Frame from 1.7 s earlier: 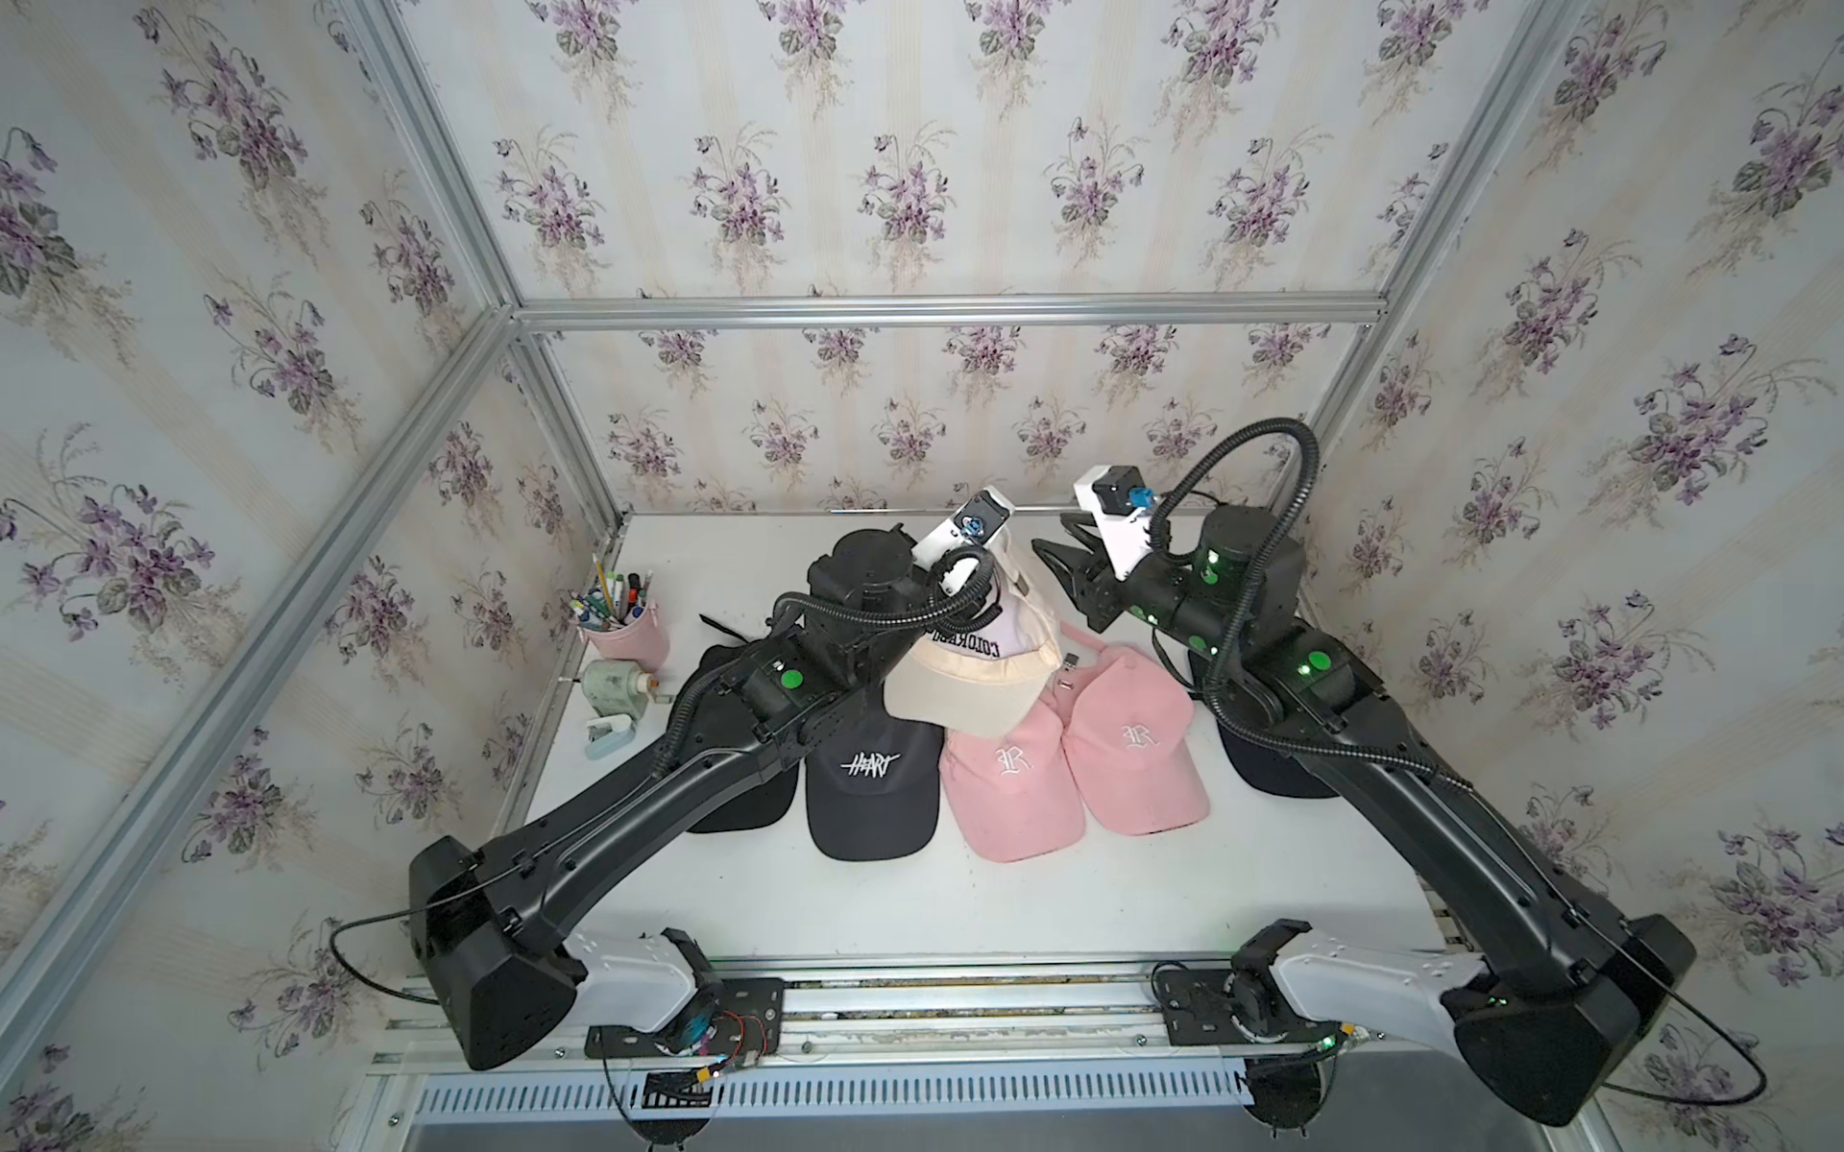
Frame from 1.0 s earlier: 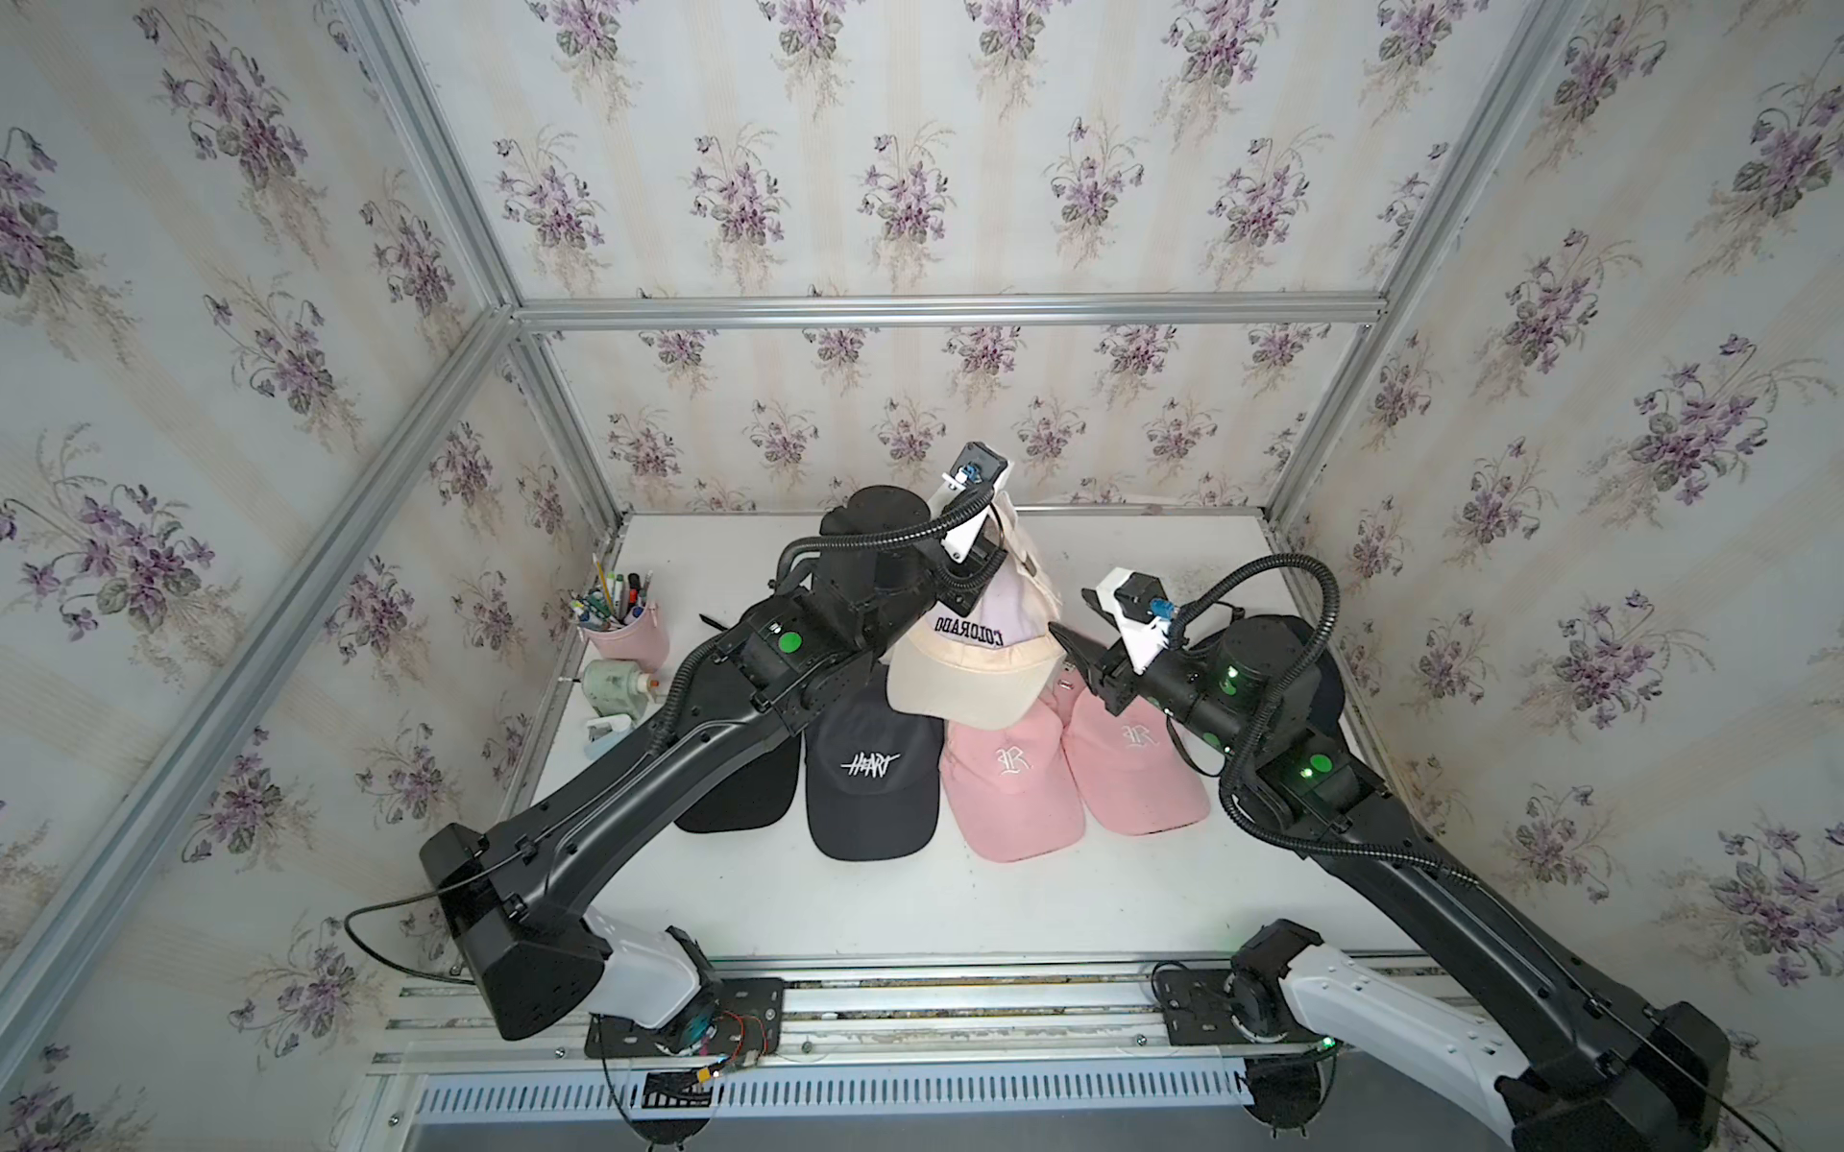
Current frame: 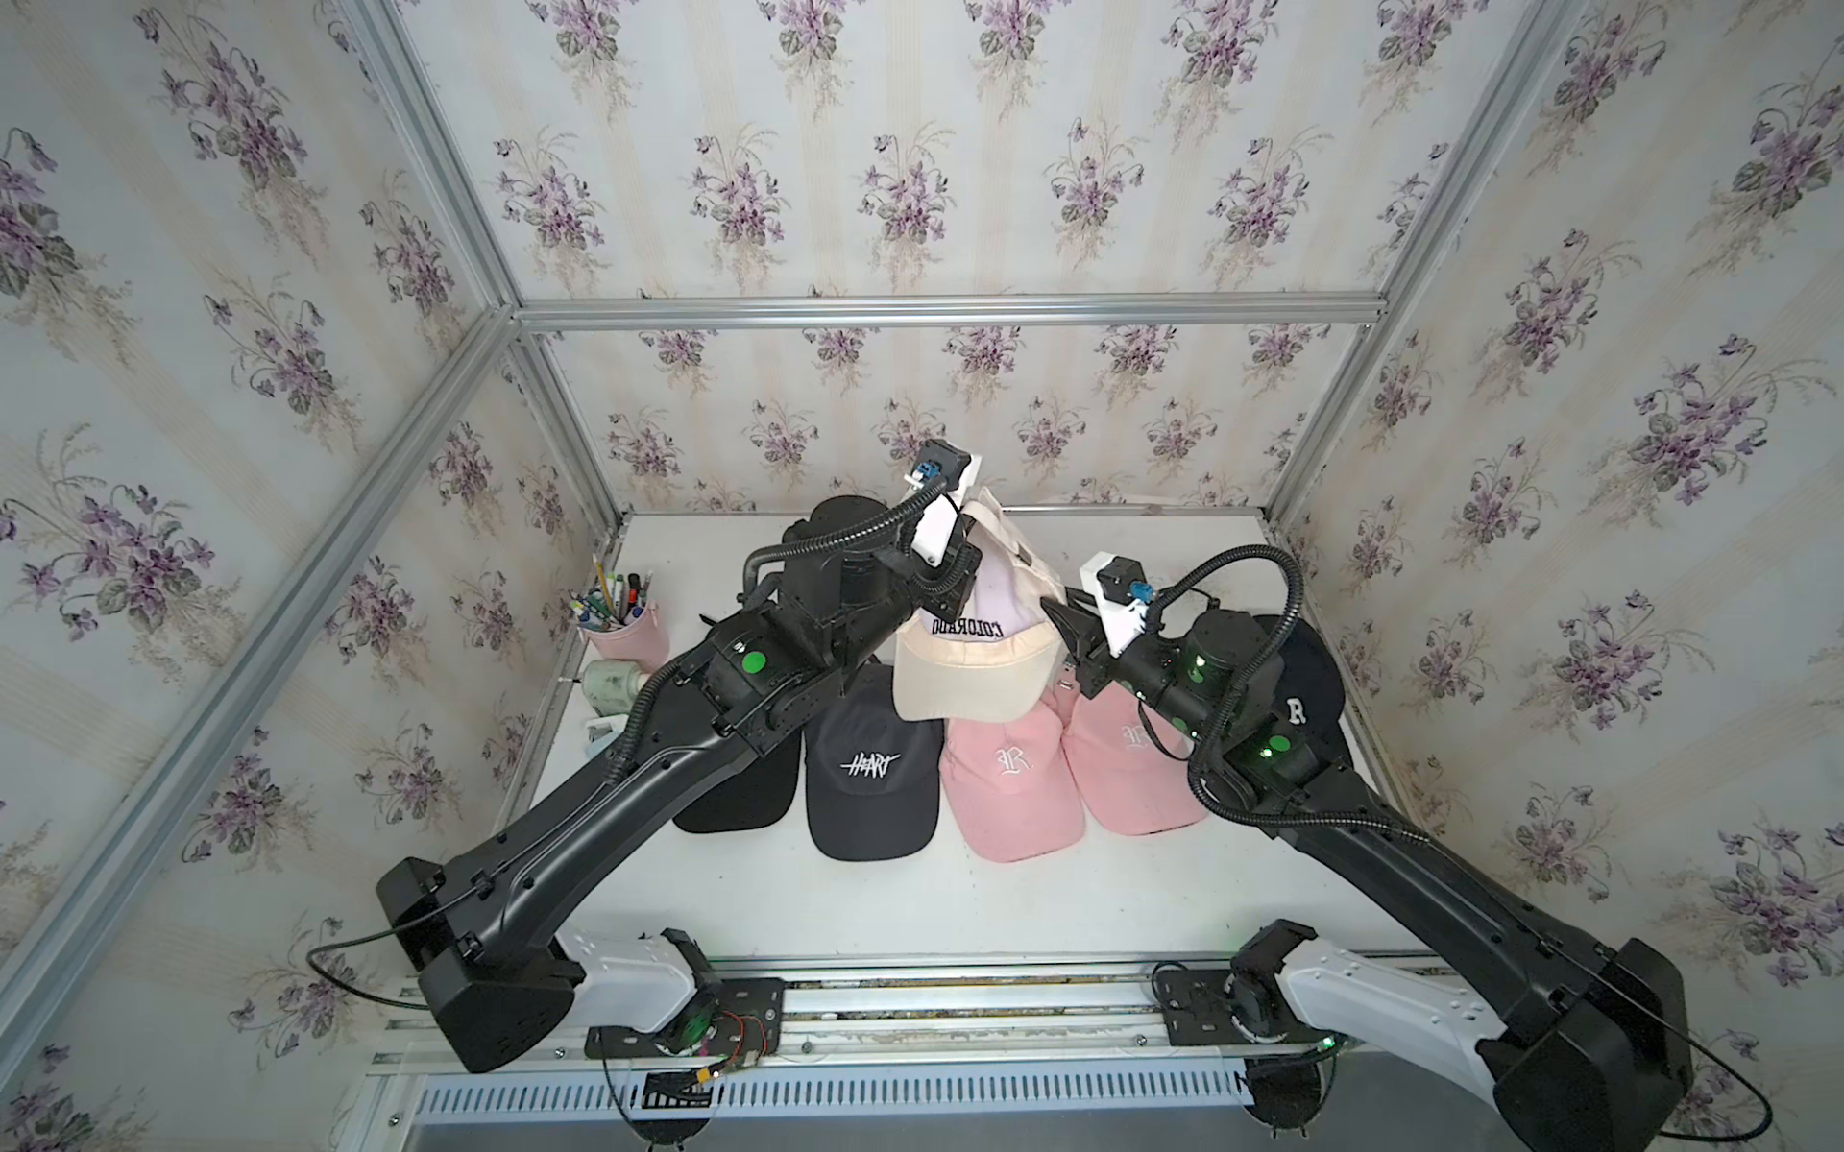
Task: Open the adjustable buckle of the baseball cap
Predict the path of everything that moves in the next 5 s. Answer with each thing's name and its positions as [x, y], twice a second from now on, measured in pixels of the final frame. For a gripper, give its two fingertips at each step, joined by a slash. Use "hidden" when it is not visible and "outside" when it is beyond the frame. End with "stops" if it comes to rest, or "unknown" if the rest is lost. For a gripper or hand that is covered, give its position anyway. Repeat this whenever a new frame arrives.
cream baseball cap with black lettering: [980, 625] [989, 620] [1014, 608] [1022, 605] [1026, 608] [1029, 613] [1032, 619] stops
robot's left gripper: [971, 512]/[974, 514] [974, 522]/[976, 524] [966, 552]/[983, 563] [962, 574]/[990, 595] [1010, 546]/[1051, 580] [1047, 553]/[1080, 581] [1056, 565]/[1073, 580] [1059, 572]/[1062, 574] [1059, 580]/[1061, 581] [1052, 581]/[1053, 583] [1052, 571]/[1072, 594]
robot's right gripper: [1043, 600]/[1054, 590] [1059, 584]/[1061, 583] [1064, 560]/[1066, 559] stops

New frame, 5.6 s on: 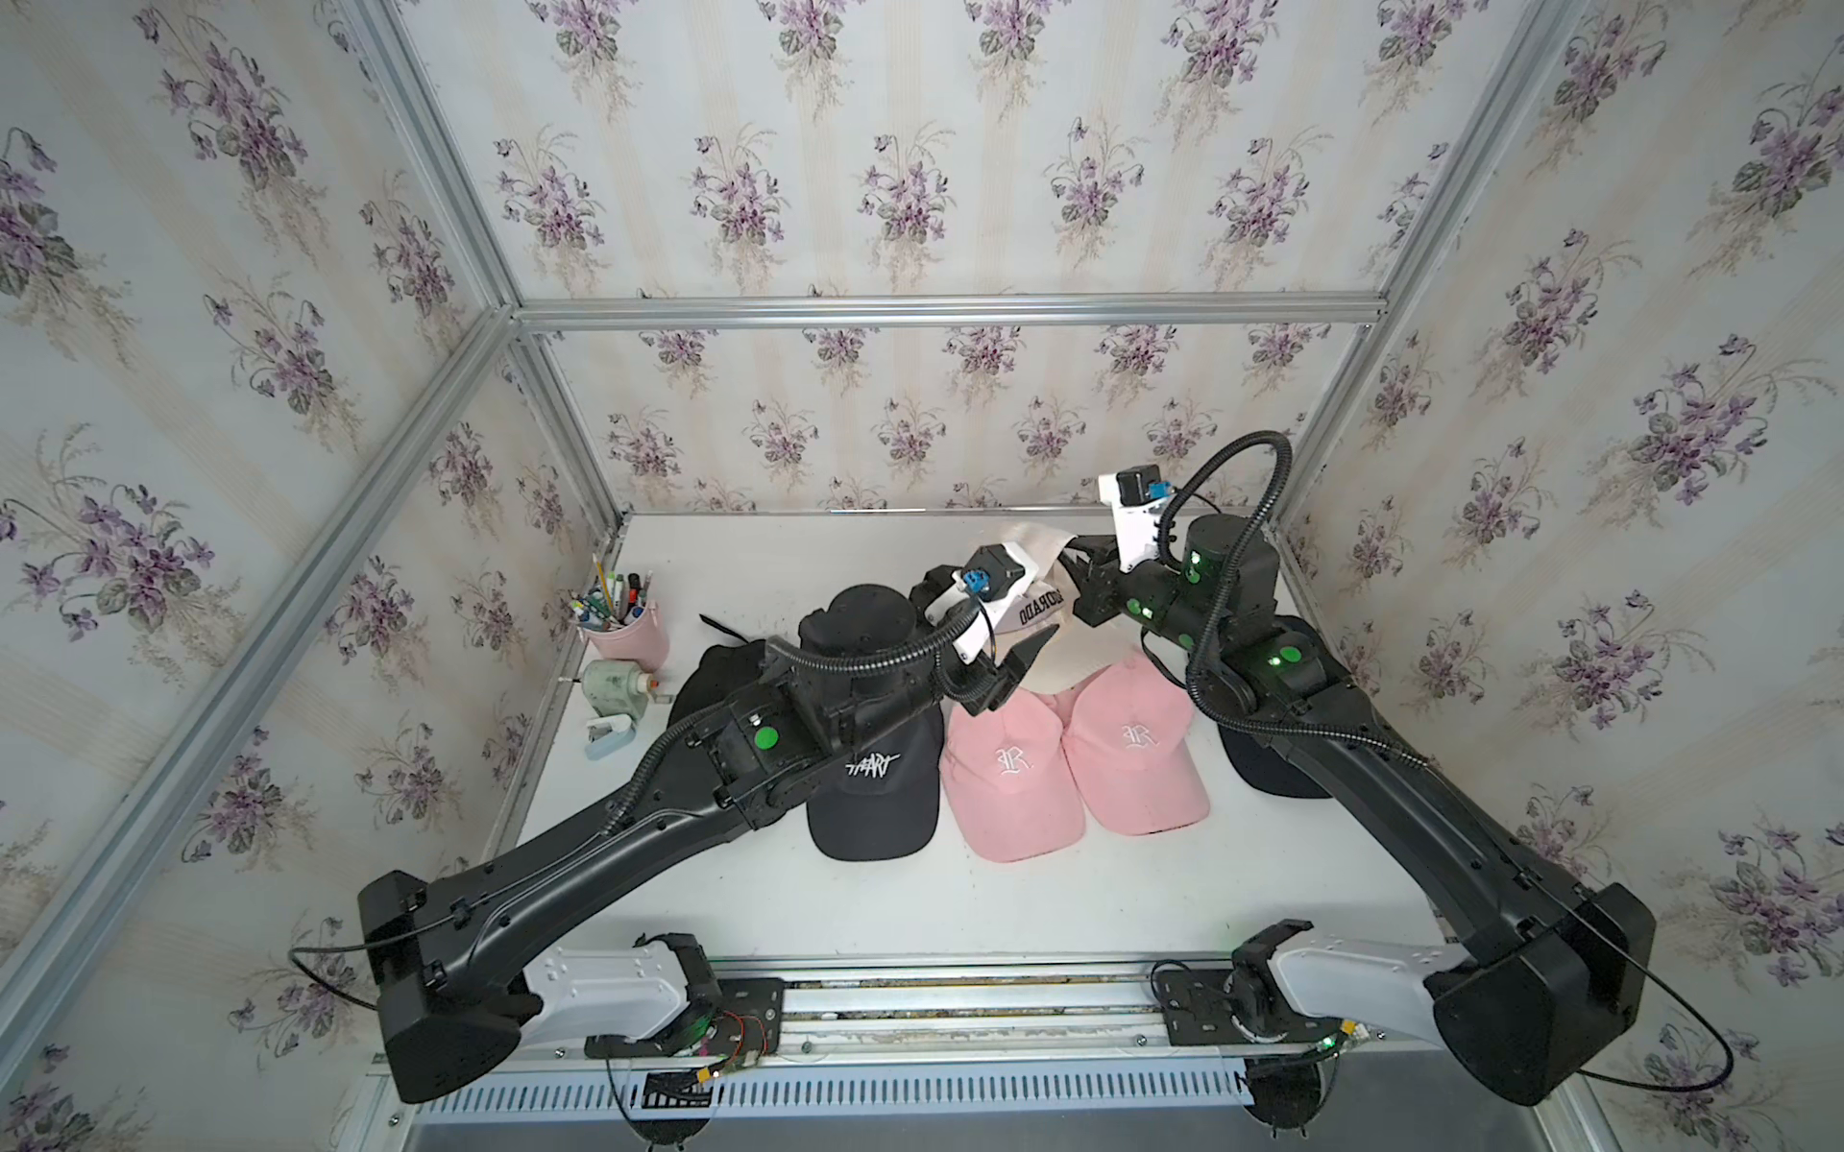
cream baseball cap with black lettering: [1017, 602] [1012, 589] [1032, 601] [1042, 613] [1043, 628] [1029, 658] [1021, 684] [1039, 692] [1046, 691] stops
robot's left gripper: [1003, 573]/[1051, 625] [1001, 591]/[1048, 635] [989, 572]/[1033, 607] [987, 586]/[1034, 623] [998, 574]/[1015, 586] [1009, 584]/[1011, 586] [1034, 611]/[1035, 613] [1049, 634]/[1051, 637] [1035, 621]/[1059, 656] [1033, 596]/[1053, 620] [1048, 609]/[1050, 612]
robot's right gripper: [1054, 542]/[1055, 541] [1055, 536]/[1056, 536] [1060, 543]/[1062, 542] [1059, 544]/[1060, 543] [1056, 557]/[1057, 556] [1048, 591]/[1057, 583] [1056, 617]/[1079, 588] [1065, 606]/[1067, 604] [1062, 584]/[1064, 583] stops

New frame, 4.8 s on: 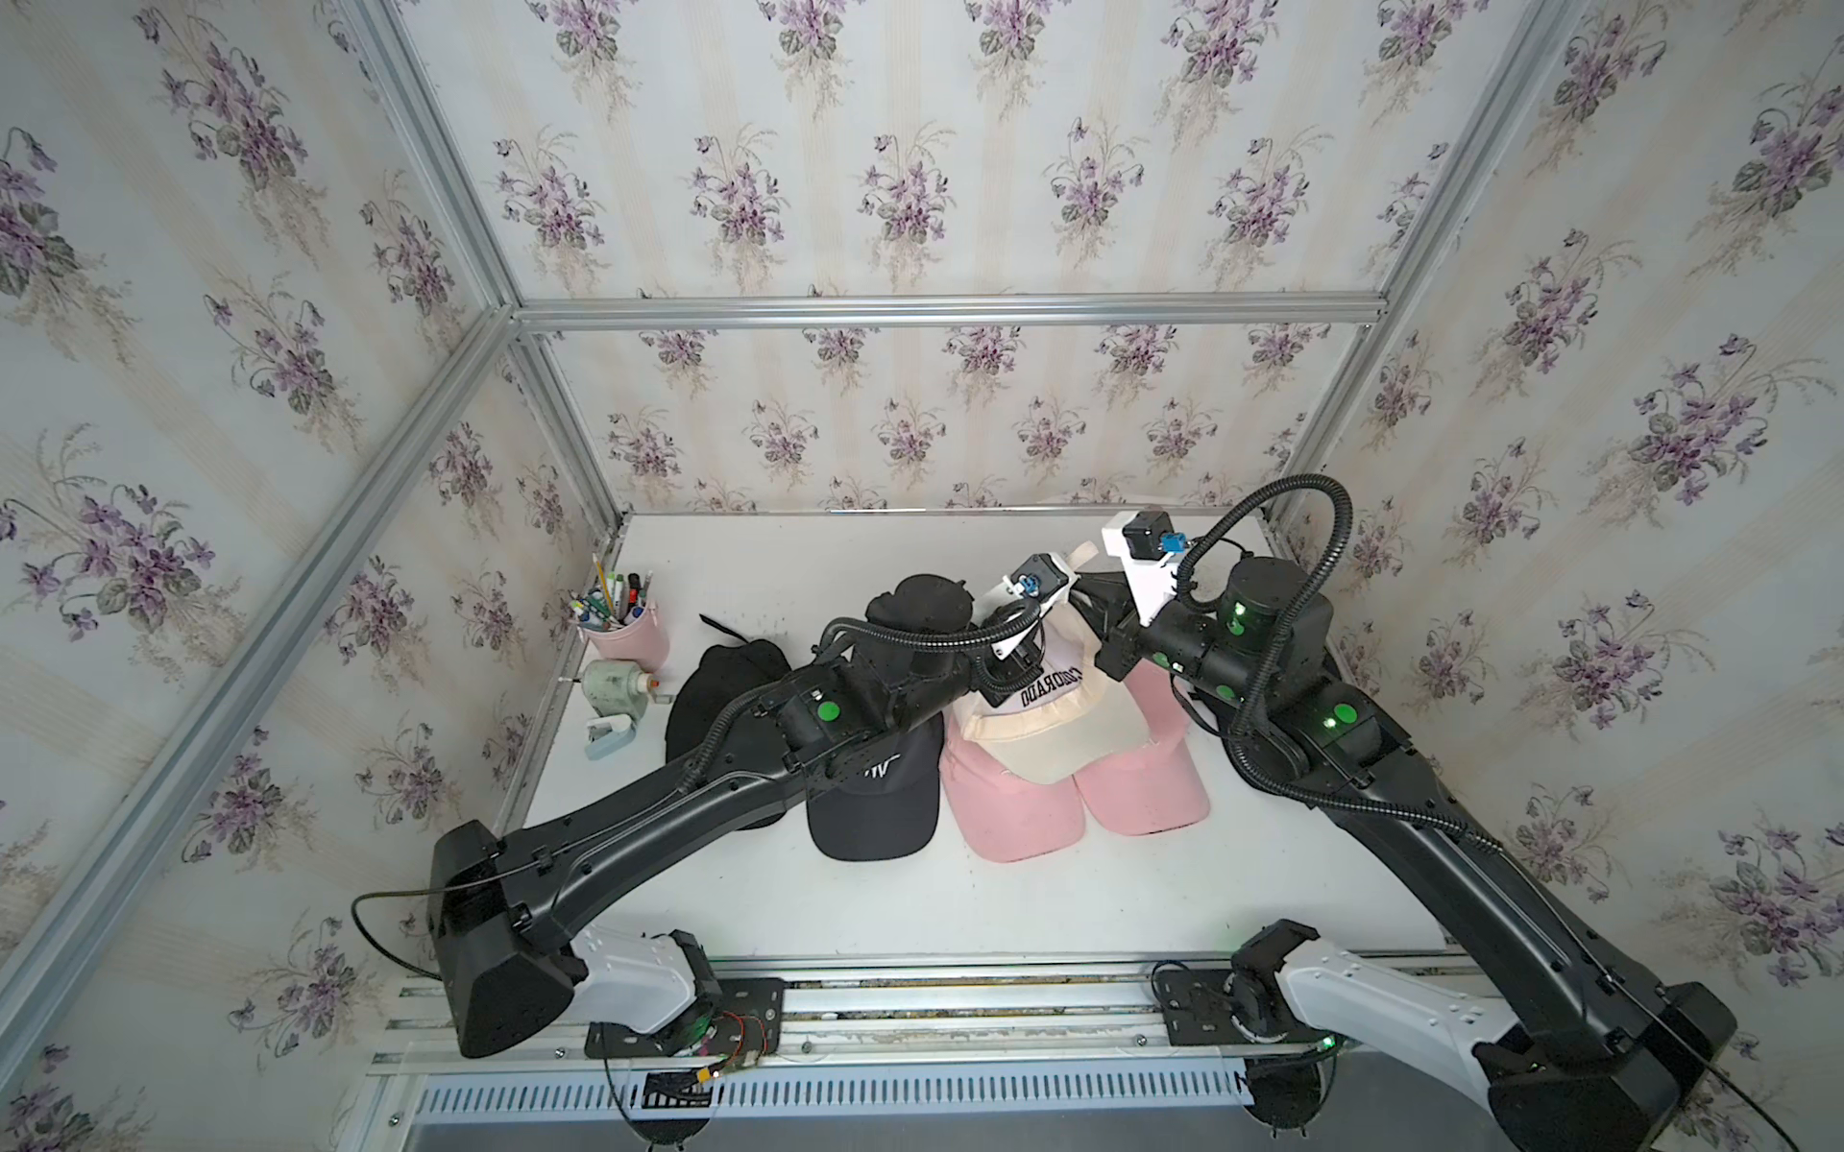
cream baseball cap with black lettering: [1052, 685] [1053, 682] [1069, 665] [1055, 662] [1057, 657] [1056, 663] [1049, 667] [1051, 655] stops
robot's left gripper: [1042, 603]/[1049, 610] [1049, 614]/[1051, 617] [1042, 622]/[1056, 641] [1039, 597]/[1061, 623] [1045, 586]/[1062, 605] [1055, 599]/[1057, 601] [1043, 609]/[1045, 611] [1049, 609]/[1051, 611] [1025, 564]/[1057, 594] [1069, 515]/[1109, 555] [1048, 533]/[1051, 535]
robot's right gripper: [1058, 580]/[1060, 579] [1062, 580]/[1064, 579] [1076, 564]/[1078, 563] [1075, 564]/[1076, 563] [1072, 562]/[1073, 561] [1072, 561]/[1074, 560] [1071, 565]/[1073, 564] [1071, 560]/[1072, 559] stops

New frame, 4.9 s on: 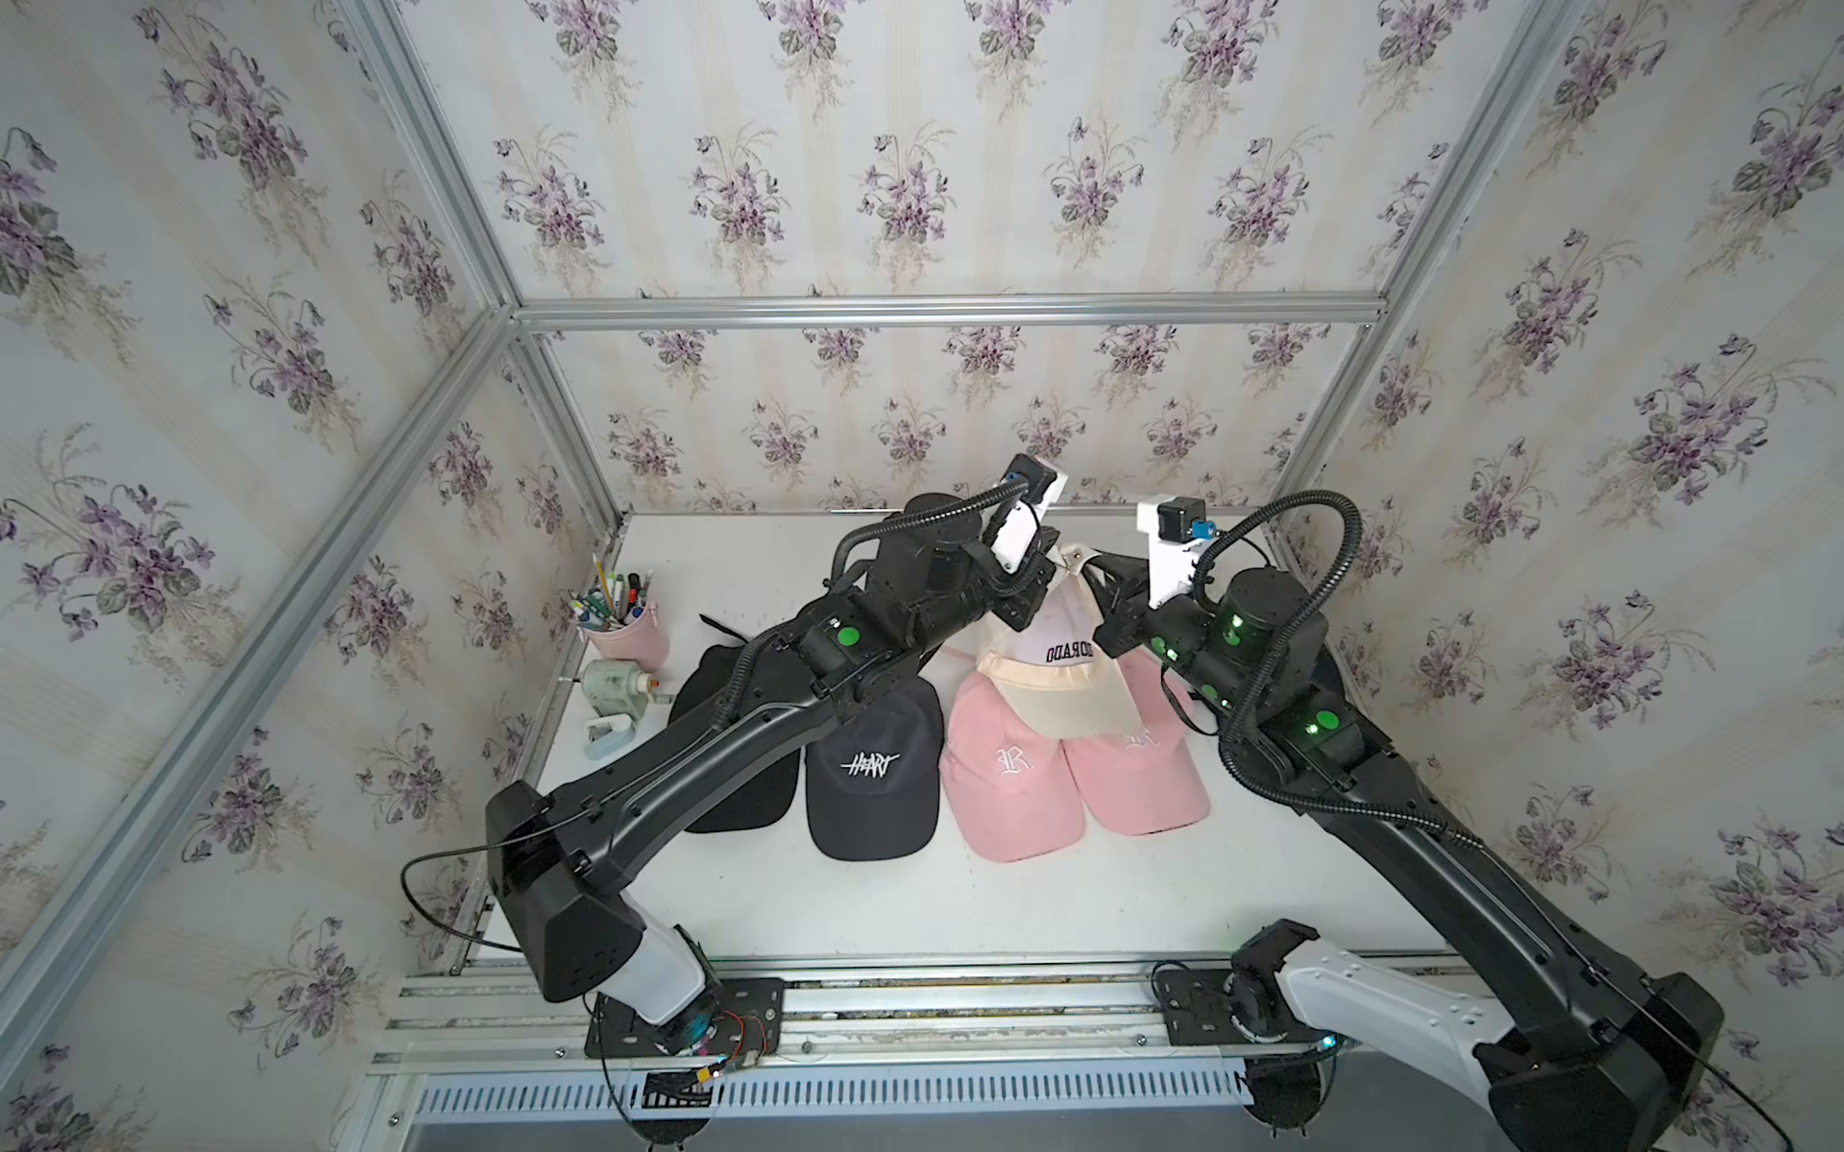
cream baseball cap with black lettering: [1057, 651] [1063, 643] [1051, 635] [1054, 639] [1049, 646] [1051, 648] [1039, 662] [1030, 675] [1042, 678] [1056, 653] [1052, 603]
robot's left gripper: [1051, 533]/[1055, 535] [1010, 525]/[1054, 552] [995, 566]/[1037, 603] [1035, 549]/[1071, 585] [1050, 568]/[1052, 570] [1049, 582]/[1051, 584] [1046, 562]/[1047, 563] [1056, 568]/[1057, 569] [1051, 590]/[1053, 592] [1021, 606]/[1024, 609] [989, 584]/[1055, 635]
robot's right gripper: [1081, 555]/[1083, 554] [1089, 543]/[1091, 543] [1075, 529]/[1077, 529] [1071, 538]/[1073, 538] [1071, 538]/[1073, 537] [1073, 544]/[1074, 544] [1075, 568]/[1087, 562] [1051, 588]/[1062, 578] [1077, 577]/[1079, 576] [1107, 556]/[1109, 555] [1091, 507]/[1094, 507]

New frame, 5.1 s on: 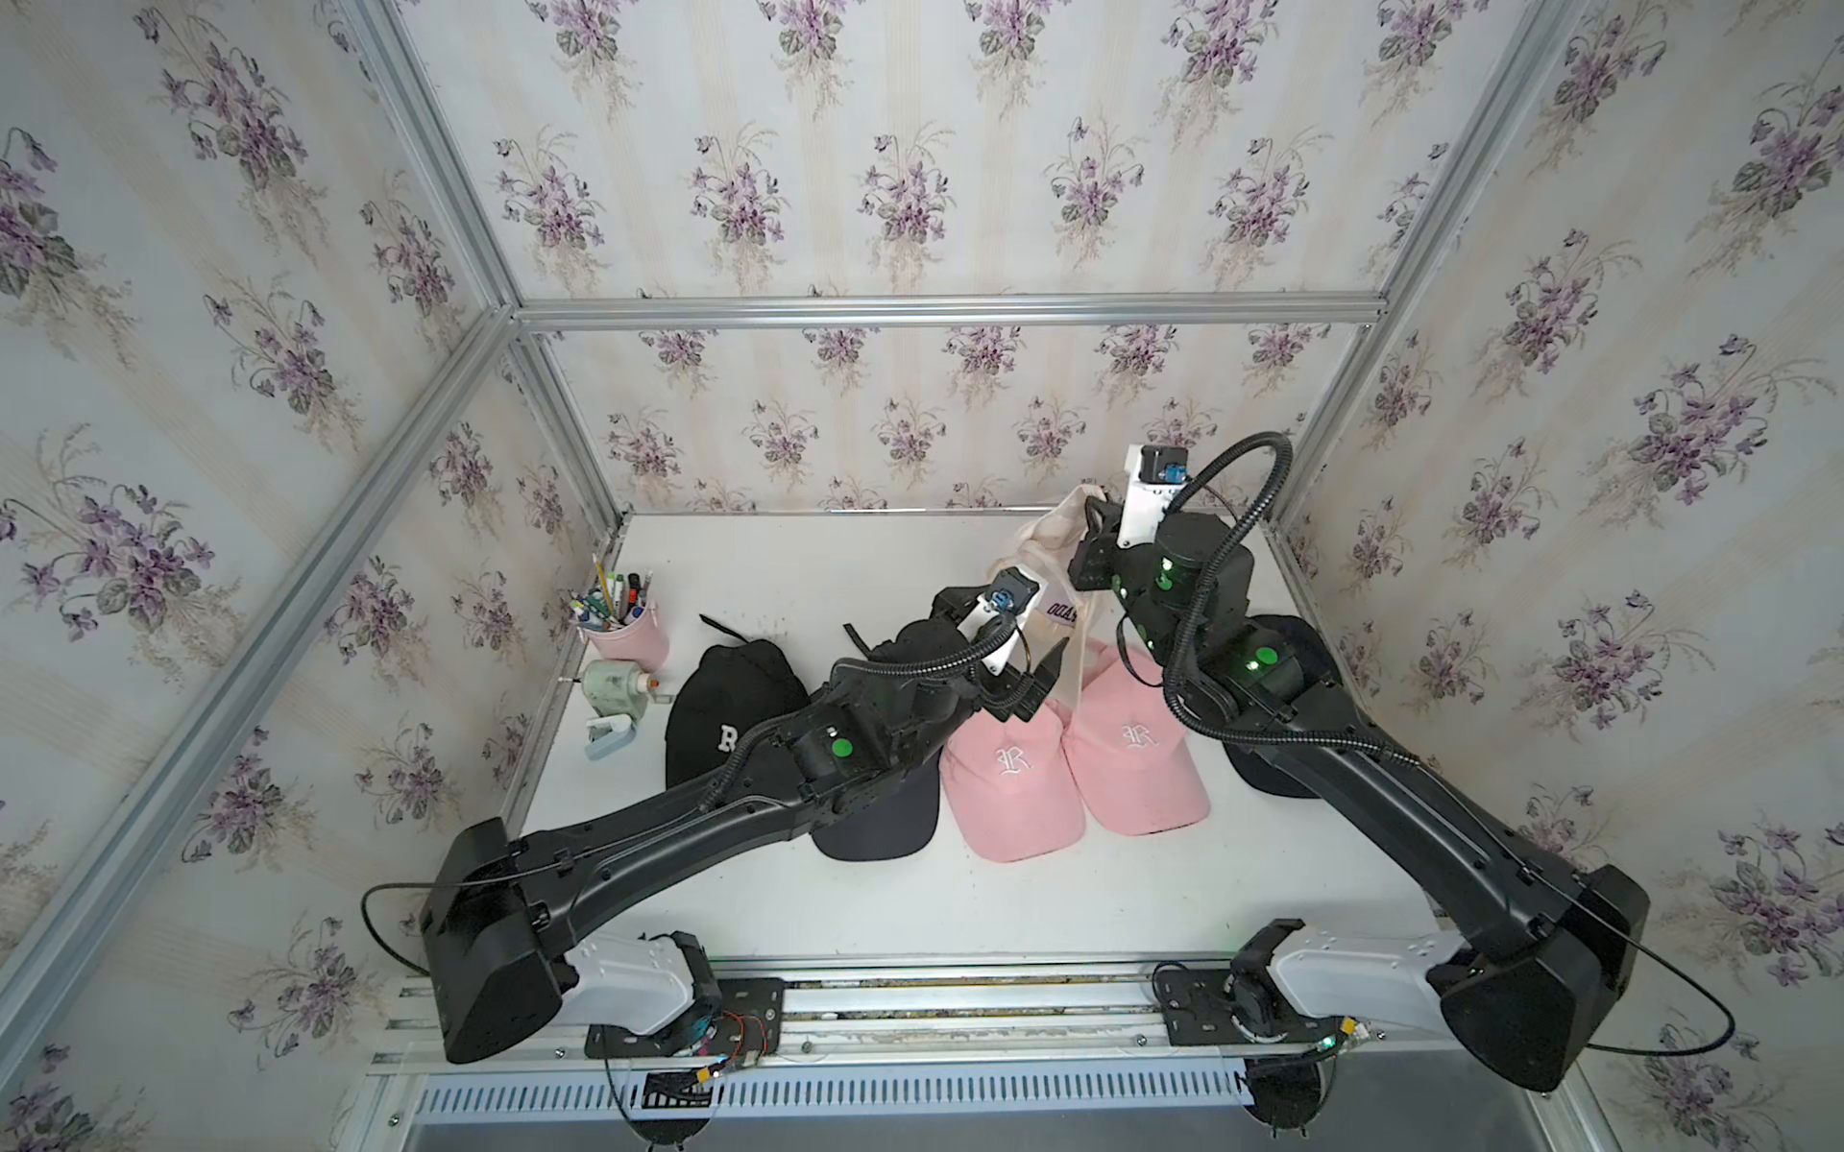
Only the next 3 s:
cream baseball cap with black lettering: [1052, 596] [1043, 547] [1023, 582] [988, 576] [968, 585] stops
robot's left gripper: [997, 590]/[1063, 640] [1038, 603]/[1095, 641] [1038, 609]/[1041, 611] [958, 575]/[960, 575] [930, 597]/[946, 585] [900, 593]/[951, 598] [771, 625]/[841, 641]
robot's right gripper: [1090, 501]/[1092, 501] [1087, 487]/[1089, 488] [1068, 486]/[1113, 491] [1086, 538]/[1149, 535] [1095, 614]/[1155, 613] [1127, 647]/[1201, 651] [1147, 673]/[1220, 678]

